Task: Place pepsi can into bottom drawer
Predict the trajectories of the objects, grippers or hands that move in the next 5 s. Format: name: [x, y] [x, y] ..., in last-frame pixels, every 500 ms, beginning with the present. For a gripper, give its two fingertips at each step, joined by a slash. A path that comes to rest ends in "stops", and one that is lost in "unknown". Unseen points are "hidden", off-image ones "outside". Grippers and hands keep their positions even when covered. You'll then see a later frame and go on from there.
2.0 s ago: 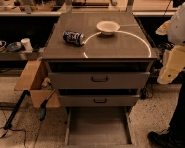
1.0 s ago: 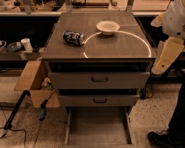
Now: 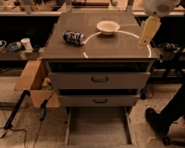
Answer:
robot gripper with yellow fingers: [141, 47]/[143, 24] [142, 47]/[144, 24] [137, 46]/[139, 23] [128, 44]/[131, 21] [119, 42]/[123, 20] [113, 41]/[115, 19] [107, 39]/[108, 19] [103, 38]/[104, 19] [97, 35]/[99, 17] [95, 33]/[96, 16] [93, 34]/[94, 17]

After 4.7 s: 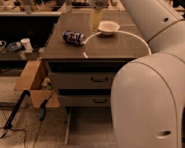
robot gripper with yellow fingers: [94, 32]/[95, 15] [92, 34]/[93, 18] [91, 37]/[92, 21] [88, 43]/[89, 27] [86, 48]/[87, 31] [85, 48]/[85, 31] [81, 46]/[82, 30] [79, 45]/[80, 29] [78, 47]/[79, 31] [78, 43]/[78, 31] [77, 40]/[77, 32]

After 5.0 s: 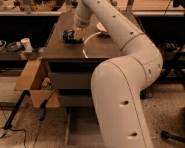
blue pepsi can: [73, 36] [73, 35] [73, 35] [73, 35] [73, 37] [73, 41] [73, 41] [72, 40] [70, 38] [69, 38] [70, 36]
robot gripper with yellow fingers: [77, 40]/[77, 32] [77, 39]/[77, 32] [77, 38]/[77, 32] [77, 38]/[77, 32] [77, 41]/[77, 32] [78, 46]/[78, 31] [78, 46]/[78, 31] [77, 43]/[78, 32] [77, 40]/[77, 33] [77, 39]/[77, 33] [77, 37]/[78, 31]

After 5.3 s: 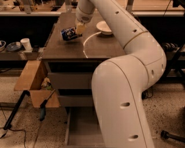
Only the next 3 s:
robot gripper with yellow fingers: [78, 34]/[78, 28] [81, 29]/[80, 26] [82, 27]/[81, 25] [82, 27]/[81, 25] [81, 30]/[81, 24] [81, 35]/[82, 23] [82, 38]/[82, 22]

